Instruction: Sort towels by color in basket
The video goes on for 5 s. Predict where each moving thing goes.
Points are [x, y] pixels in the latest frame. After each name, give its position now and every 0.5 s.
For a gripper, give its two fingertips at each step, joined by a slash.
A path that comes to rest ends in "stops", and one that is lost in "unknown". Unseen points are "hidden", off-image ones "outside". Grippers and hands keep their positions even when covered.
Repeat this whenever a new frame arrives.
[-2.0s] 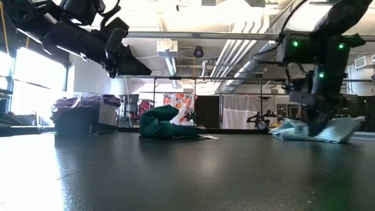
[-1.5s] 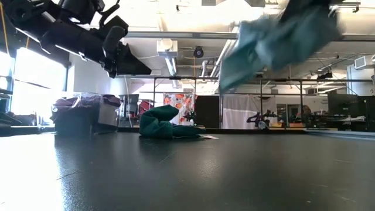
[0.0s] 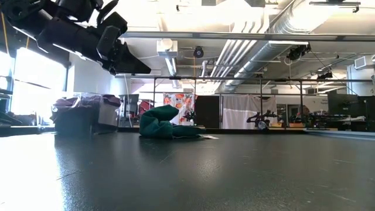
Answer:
clear bin with green sticker: hidden [373, 100] [373, 102] [373, 102] [373, 101] [371, 108] [371, 108] [370, 109] [367, 112] stops

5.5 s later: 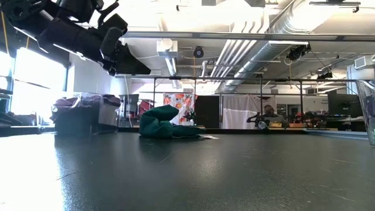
dark green towel: [167, 124] [167, 124] [167, 124] [167, 124] [166, 126] [166, 127] [168, 128] [159, 90] [145, 54] [126, 44] [102, 72]
left gripper: [150, 73]/[151, 71] [150, 73]/[151, 71] [150, 73]/[151, 71] [150, 78]/[152, 76] [152, 102]/[157, 99] [154, 125]/[162, 123] [152, 130]/[158, 128] [144, 83]/[148, 80] [126, 47]/[131, 44] [109, 39]/[113, 36] [92, 71]/[97, 69]
right gripper: outside outside outside outside outside [194, 40]/[193, 55] [177, 43]/[177, 58] [177, 46]/[178, 59] [177, 46]/[178, 59] [176, 48]/[179, 61] [176, 51]/[178, 64]

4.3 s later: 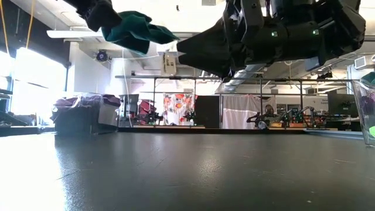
dark green towel: [136, 32] [112, 61] [91, 87] [88, 102] [87, 102] [90, 101] [95, 101] [92, 99] [90, 100] stops
left gripper: [116, 26]/[120, 23] [99, 58]/[104, 56] [86, 88]/[91, 87] [87, 107]/[91, 106] [83, 105]/[87, 104] [86, 106]/[89, 106] [96, 105]/[100, 105] [102, 86]/[108, 86] [104, 111]/[108, 110] [98, 100]/[103, 100] [93, 86]/[99, 85]
right gripper: [176, 46]/[179, 59] [176, 50]/[178, 63] [176, 53]/[178, 66] [176, 55]/[179, 67] [176, 56]/[179, 68] [176, 56]/[179, 68] [176, 56]/[179, 68] [177, 57]/[179, 69] stops

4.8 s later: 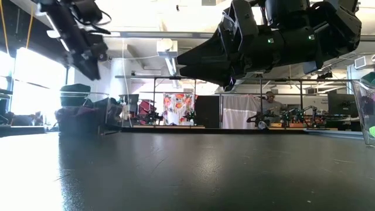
dark green towel: [86, 98] [89, 102] [92, 105] [91, 105] [89, 104] [88, 104] [84, 103] stops
left gripper: [93, 80]/[100, 79] [92, 94]/[98, 93] [92, 108]/[97, 107] [91, 100]/[97, 100] [97, 89]/[103, 88] [105, 93]/[110, 90] [91, 88]/[97, 87] [88, 66]/[92, 64] outside outside [29, 122]/[36, 120]
right gripper: [177, 59]/[179, 71] [177, 60]/[179, 71] [177, 60]/[179, 72] [177, 60]/[179, 72] [177, 60]/[179, 72] [177, 60]/[179, 72] [177, 60]/[179, 72] [177, 59]/[179, 71] [175, 52]/[176, 63] [175, 51]/[175, 63] [175, 53]/[176, 66]

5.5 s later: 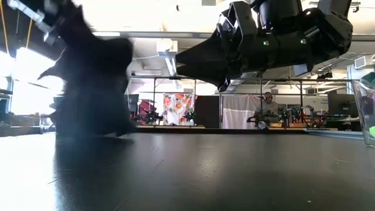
dark green towel: [84, 103] [84, 103] [84, 103] [84, 105] [84, 105] [84, 106] [84, 108] [84, 109] [84, 110] stops
black towel: [94, 85] [106, 42] [89, 66] [83, 87] [81, 91] [82, 93] [83, 97] [84, 98] [85, 102] stops
left gripper: [90, 47]/[95, 43] outside [86, 53]/[91, 52] [88, 81]/[93, 80] [91, 78]/[96, 78] [92, 80]/[97, 80] [90, 100]/[95, 100] [86, 102]/[91, 102] [82, 106]/[86, 106] [87, 112]/[91, 112] [85, 110]/[90, 110]
right gripper: [175, 57]/[177, 70] [177, 65]/[178, 77] [177, 66]/[178, 78] [177, 66]/[178, 79] stops

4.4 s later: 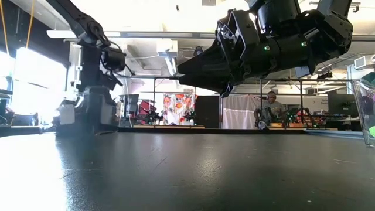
left gripper: [87, 113]/[91, 113] [85, 110]/[90, 110] [84, 108]/[89, 108] [90, 90]/[95, 90] [117, 56]/[120, 53] [127, 55]/[128, 50] [127, 55]/[128, 50] [125, 58]/[127, 53] [120, 42]/[120, 38] [104, 51]/[104, 46] [95, 57]/[96, 52]
right gripper: [178, 68]/[178, 80] [178, 69]/[178, 81] [178, 69]/[178, 81] [186, 40]/[186, 55] [247, 0]/[252, 11] [299, 15]/[299, 18] [310, 16]/[310, 18] [298, 35]/[298, 37] [291, 51]/[291, 55] stops

